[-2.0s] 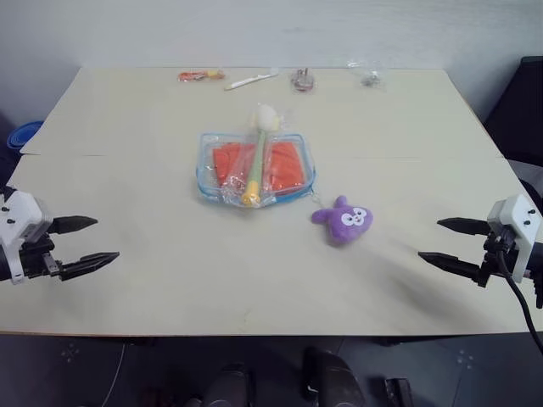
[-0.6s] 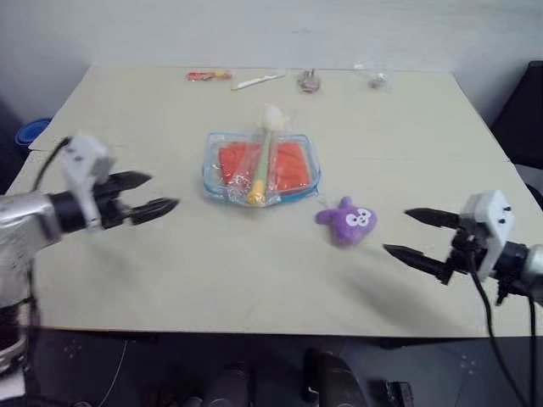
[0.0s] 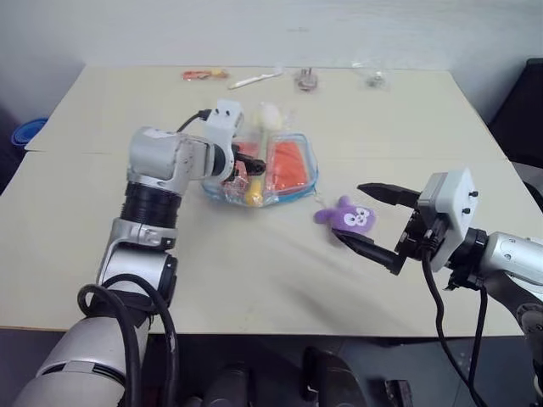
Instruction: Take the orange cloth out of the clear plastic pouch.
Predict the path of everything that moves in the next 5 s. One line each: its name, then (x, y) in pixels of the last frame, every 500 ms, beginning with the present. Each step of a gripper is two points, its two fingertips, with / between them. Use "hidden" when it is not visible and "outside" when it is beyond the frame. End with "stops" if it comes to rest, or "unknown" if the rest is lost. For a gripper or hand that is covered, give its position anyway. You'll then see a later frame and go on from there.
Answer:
plastic-wrapped bottle brush: (261, 156) (278, 161) (159, 119) (64, 177) (34, 210) (21, 223) (19, 225) (18, 226) (14, 228) (20, 224) (19, 224)
clear pouch with blue trim: (260, 168) (260, 168) (243, 164) (245, 163) (248, 162) (252, 162) (253, 161) (255, 161) (253, 190) (239, 202) (234, 204)
orange cloth: (262, 165) (262, 165) (247, 162) (248, 162) (251, 161) (256, 161) (256, 160) (257, 160) (255, 190) (242, 201) (237, 204)
left gripper: (261, 163)/(266, 168) (274, 179)/(277, 184) (160, 149)/(160, 159) (107, 166)/(118, 187) (119, 151)/(140, 187) (158, 146)/(172, 185) (188, 154)/(194, 180) (214, 165)/(214, 176) (203, 196)/(203, 207) (195, 212)/(199, 232) (181, 214)/(190, 249)
right gripper: (356, 187)/(331, 230) (361, 181)/(334, 224) (341, 187)/(318, 233) (321, 192)/(306, 240) (321, 192)/(307, 239) (331, 188)/(313, 233) (345, 187)/(322, 231) (352, 200)/(327, 244) (353, 219)/(332, 263) stops

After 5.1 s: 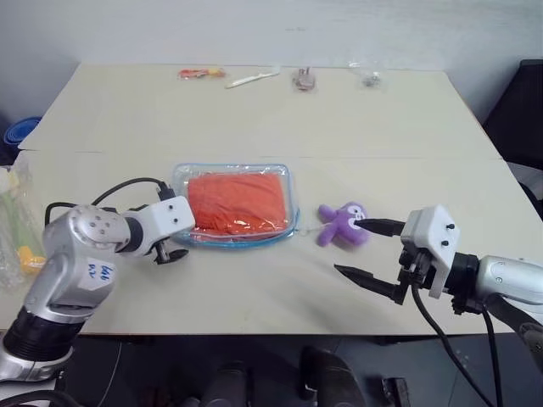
clear pouch with blue trim: (233, 204) (233, 204) (234, 207) (235, 209) (232, 212) (230, 213) (233, 212) (236, 211) (236, 211) (236, 211) (237, 217)
orange cloth: (237, 204) (237, 204) (237, 207) (238, 211) (236, 214) (234, 214) (237, 213) (240, 212) (240, 212) (240, 212) (241, 217)
purple plush toy: (344, 224) (345, 225) (335, 247) (323, 276) (311, 290) (301, 284) (305, 284) (313, 290) stops
left gripper: (178, 214)/(188, 252) (189, 192)/(189, 234) (214, 192)/(209, 235) (227, 190)/(221, 232) (236, 187)/(229, 228) (239, 197)/(232, 239) (238, 209)/(229, 250) (234, 209)/(224, 250) (213, 211)/(202, 252) (183, 218)/(172, 253) (189, 233)/(183, 253)
right gripper: (353, 222)/(333, 265) (356, 213)/(338, 248) (346, 237)/(333, 263) (334, 271)/(328, 287) (323, 288)/(321, 299) (313, 281)/(308, 294) (315, 276)/(308, 301) (333, 270)/(325, 300) (333, 261)/(322, 305) (335, 250)/(324, 298) (339, 255)/(329, 302)

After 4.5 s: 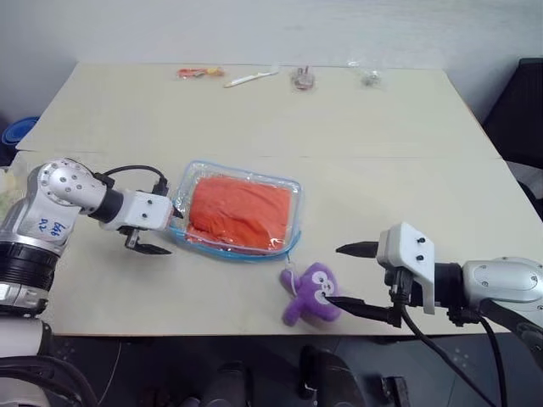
purple plush toy: (313, 293) (312, 292) (311, 292) (311, 292) (308, 291) (306, 291) (306, 291) (306, 291) (305, 292) (293, 289) (273, 281)
left gripper: (183, 218)/(172, 253) (189, 233)/(183, 253) (193, 244)/(190, 254) (188, 237)/(184, 262) (211, 227)/(204, 254) (242, 233)/(232, 262) (261, 241)/(249, 268) (280, 249)/(266, 275) (304, 279)/(288, 303) (299, 287)/(285, 307) (278, 277)/(269, 292)
right gripper: (335, 250)/(324, 298) (339, 255)/(329, 302) (342, 258)/(332, 305) (339, 251)/(327, 298) (319, 214)/(312, 257) (305, 216)/(302, 249) (300, 226)/(299, 246) (295, 236)/(297, 244) (293, 239)/(295, 244) stops

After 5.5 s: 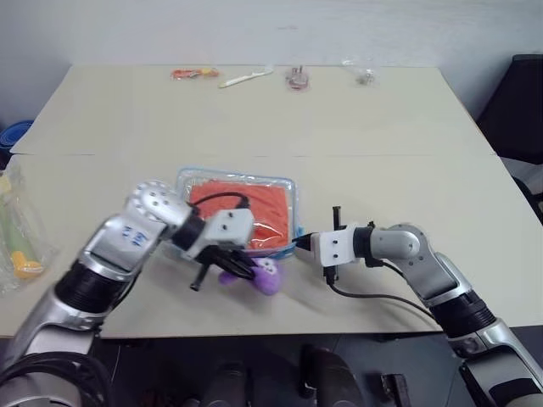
clear pouch with blue trim: (233, 215) (250, 214) (255, 215) (258, 215) (264, 215) (260, 216) (264, 215) (267, 214) (268, 214) (271, 220) (274, 226)
orange cloth: (238, 215) (254, 215) (260, 216) (263, 216) (268, 216) (264, 217) (268, 216) (269, 214) (270, 215) (273, 220) (276, 226)
purple plush toy: (254, 274) (186, 272) (156, 262) (160, 263) (170, 270) stops
left gripper: (257, 267)/(253, 277) (189, 262)/(187, 273) (158, 249)/(159, 261) (164, 226)/(166, 250) (179, 196)/(180, 238) (223, 209)/(216, 252) (234, 215)/(227, 252) (230, 223)/(226, 241) (229, 231)/(227, 237) (233, 229)/(230, 248) (237, 227)/(232, 258)
right gripper: (292, 240)/(294, 244) (309, 238)/(312, 242) (319, 237)/(322, 241) (326, 229)/(325, 247) (338, 215)/(330, 257) (334, 217)/(315, 261) (333, 226)/(312, 266) (332, 239)/(312, 282) (332, 240)/(311, 284) stops

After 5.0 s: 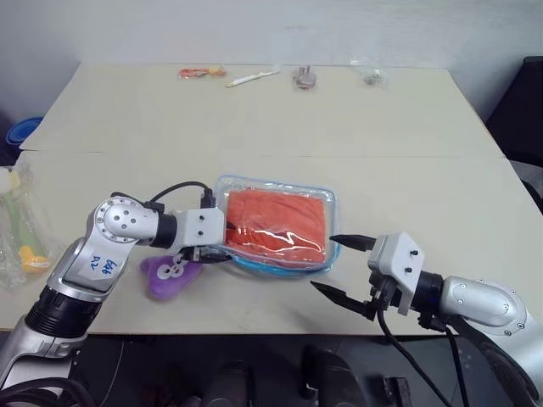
clear pouch with blue trim: (274, 226) (274, 226) (276, 224) (278, 223) (287, 215) (290, 211) stops
orange cloth: (276, 226) (276, 226) (277, 225) (279, 223) (288, 217) (292, 212) (292, 213) (292, 213) (292, 212) (292, 211) (291, 215)
purple plush toy: (171, 273) (171, 273) (171, 272) (172, 271) (177, 264) (182, 259) (182, 259) (182, 259) (186, 257) (193, 253) (199, 250)
left gripper: (237, 227)/(232, 258) (235, 230)/(230, 263) (237, 230)/(232, 251) (238, 234)/(235, 240) (249, 219)/(247, 224) (257, 208)/(255, 214) (259, 212)/(257, 217) (260, 210)/(258, 215) (263, 207)/(261, 212) (266, 202)/(265, 207) (267, 202)/(266, 207)
right gripper: (328, 237)/(310, 282) (329, 238)/(311, 282) (330, 239)/(312, 283) (331, 241)/(312, 285) (328, 247)/(316, 276) (314, 252)/(311, 259) (299, 243)/(296, 252) (293, 236)/(289, 244) (290, 231)/(287, 240) stops

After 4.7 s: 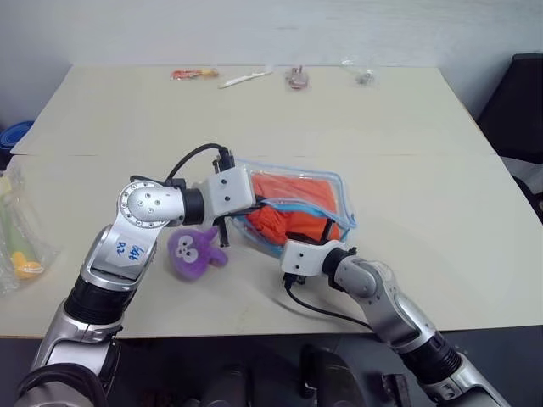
clear pouch with blue trim: (290, 209) (292, 209) (294, 209) (304, 200) (311, 200) stops
orange cloth: (292, 210) (290, 218) (288, 226) (302, 244) (322, 244) (365, 210) (414, 168) (454, 132) (456, 169) (458, 205) (461, 220)
purple plush toy: (194, 252) (202, 249) (210, 247) (212, 244) stops
left gripper: (266, 198)/(265, 204) (268, 204)/(267, 209) (271, 209)/(270, 215) (271, 197)/(270, 202) (259, 187)/(266, 220) (271, 174)/(276, 215) (290, 160)/(290, 204) (327, 149)/(324, 191) (317, 157)/(313, 199) (307, 165)/(301, 208) (271, 161)/(264, 203)
right gripper: (286, 233)/(286, 238) (288, 235)/(290, 242) (290, 237)/(294, 246) (323, 237)/(330, 247) (340, 218)/(349, 231) (386, 179)/(391, 192) (440, 135)/(442, 149) (487, 114)/(485, 125) (506, 153)/(487, 175) (525, 192)/(490, 224) (541, 215)/(517, 248)

